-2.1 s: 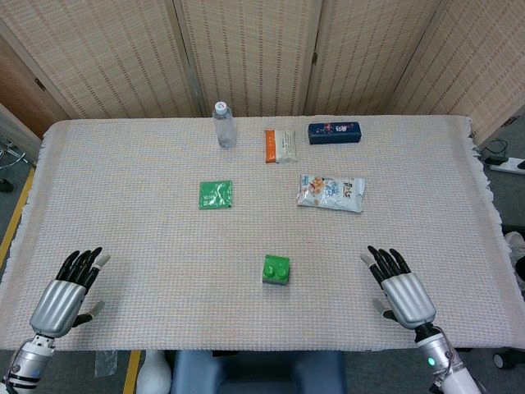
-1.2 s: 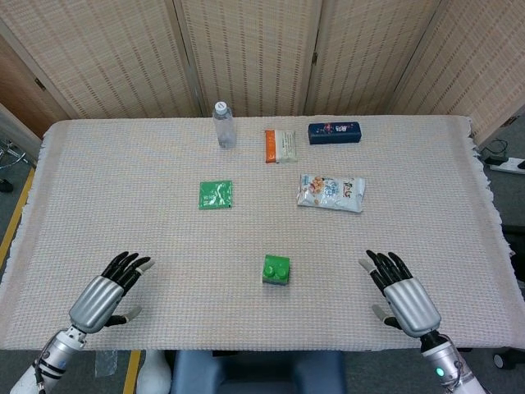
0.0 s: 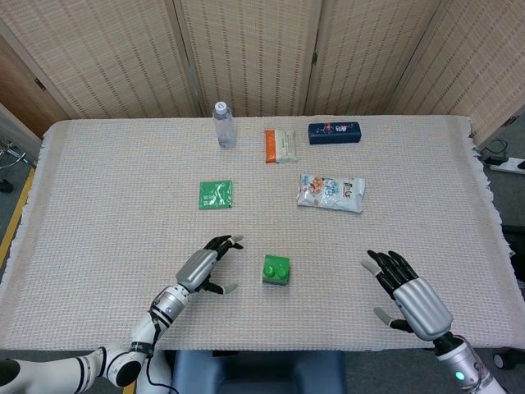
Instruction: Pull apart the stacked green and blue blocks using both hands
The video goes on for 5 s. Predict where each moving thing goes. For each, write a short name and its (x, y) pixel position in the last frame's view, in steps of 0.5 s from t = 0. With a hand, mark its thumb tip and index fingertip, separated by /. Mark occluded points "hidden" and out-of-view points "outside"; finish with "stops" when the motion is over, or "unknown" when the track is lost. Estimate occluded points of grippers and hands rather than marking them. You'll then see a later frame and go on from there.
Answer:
green block: (276, 269) (276, 269) (276, 269) (276, 271) (277, 270) (276, 270) (269, 263) (256, 260) (232, 250) (219, 246) (221, 249)
blue block: (276, 273) (276, 273) (276, 273) (276, 274) (276, 274) (275, 273) (270, 265) (258, 262) (238, 254) (227, 251) (229, 253)
left robot hand: (237, 285)/(243, 236) (253, 288)/(261, 240) (264, 286)/(272, 240) (269, 286)/(276, 242) (270, 285)/(277, 245) (271, 283)/(276, 252) (265, 277)/(267, 250) (252, 274)/(253, 246) (227, 266)/(228, 235) (215, 262)/(215, 230) (217, 265)/(217, 233)
right robot hand: (375, 309)/(362, 262) (374, 309)/(361, 261) (376, 309)/(362, 261) (377, 309)/(363, 260) (377, 309)/(363, 260) (376, 309)/(362, 261) (373, 309)/(360, 262) (366, 308)/(353, 260) (349, 306)/(338, 253) (320, 282)/(311, 234) (288, 280)/(278, 234)

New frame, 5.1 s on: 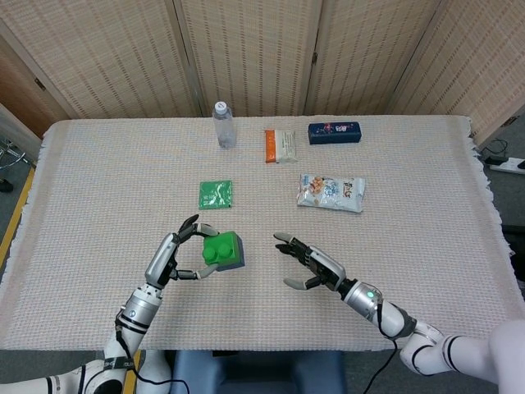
green block: (221, 250) (226, 249) (229, 253) (232, 257) (235, 259) (237, 261) (237, 260) (238, 259) (238, 258) (240, 250) (223, 245)
blue block: (230, 254) (233, 254) (236, 259) (239, 264) (240, 266) (242, 267) (242, 265) (243, 262) (241, 261) (244, 262) (266, 255)
left robot hand: (217, 265)/(217, 234) (222, 265)/(222, 234) (224, 269)/(225, 238) (227, 273)/(229, 243) (230, 274)/(232, 245) (232, 275)/(234, 246) (232, 275)/(233, 246) (232, 275)/(233, 245) (233, 274)/(233, 245) (233, 267)/(234, 236) (218, 260)/(217, 232)
right robot hand: (284, 280)/(274, 235) (263, 278)/(254, 230) (254, 280)/(245, 234) (250, 282)/(243, 239) (248, 281)/(243, 243) (246, 279)/(242, 244) (246, 277)/(242, 243) (246, 275)/(243, 241) (246, 274)/(243, 241) (250, 274)/(248, 243) (273, 267)/(269, 238)

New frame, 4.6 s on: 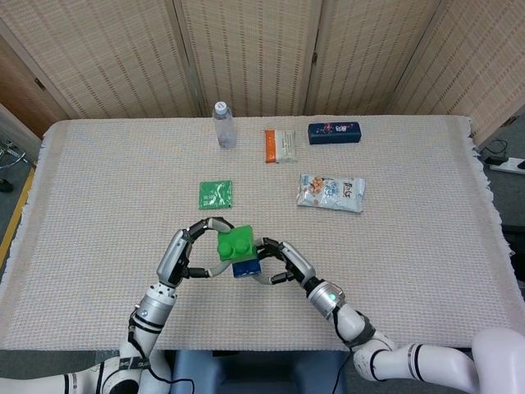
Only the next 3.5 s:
green block: (237, 245) (218, 245) (190, 241) (172, 240) (176, 250) stops
blue block: (245, 262) (274, 252) (307, 246) (326, 245) (320, 256) (300, 254) (291, 256) (291, 256)
left robot hand: (229, 262)/(229, 230) (214, 259)/(212, 232) (188, 255)/(187, 231) (169, 254)/(169, 229) (174, 263)/(175, 240) (173, 262)/(171, 210) (144, 278)/(148, 224) (96, 300)/(98, 252)
right robot hand: (252, 275)/(249, 244) (281, 264)/(276, 236) (315, 260)/(308, 231) (331, 259)/(326, 230) (329, 267)/(319, 238) (333, 263)/(321, 218) (369, 272)/(354, 227) (386, 288)/(373, 245)

